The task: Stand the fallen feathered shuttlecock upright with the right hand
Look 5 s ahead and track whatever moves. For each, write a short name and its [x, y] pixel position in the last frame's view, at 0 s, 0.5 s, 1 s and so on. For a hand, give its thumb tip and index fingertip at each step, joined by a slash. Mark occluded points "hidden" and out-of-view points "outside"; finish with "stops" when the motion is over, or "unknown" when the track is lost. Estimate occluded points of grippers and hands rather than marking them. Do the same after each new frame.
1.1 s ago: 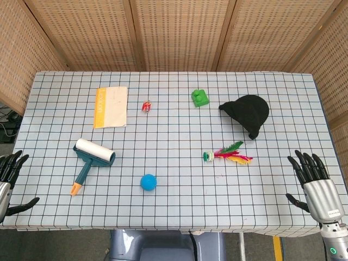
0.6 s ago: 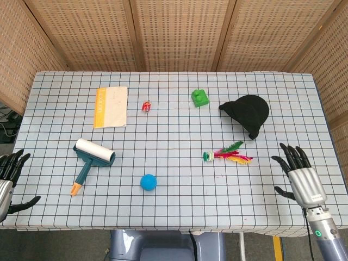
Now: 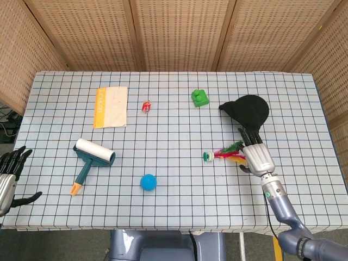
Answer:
feathered shuttlecock: [227, 154] [227, 154] [227, 154] [227, 154] [223, 153] [223, 152] [198, 144] [214, 162] [219, 163] [226, 172] [229, 173]
right robot hand: [240, 166]/[238, 145] [240, 163]/[239, 151] [244, 161]/[243, 153] [241, 156]/[241, 152] [237, 151]/[237, 148] [221, 141]/[220, 138] [210, 142]/[209, 137] [209, 150]/[208, 146] [218, 154]/[217, 150] [227, 176]/[215, 148] [259, 179]/[255, 142]

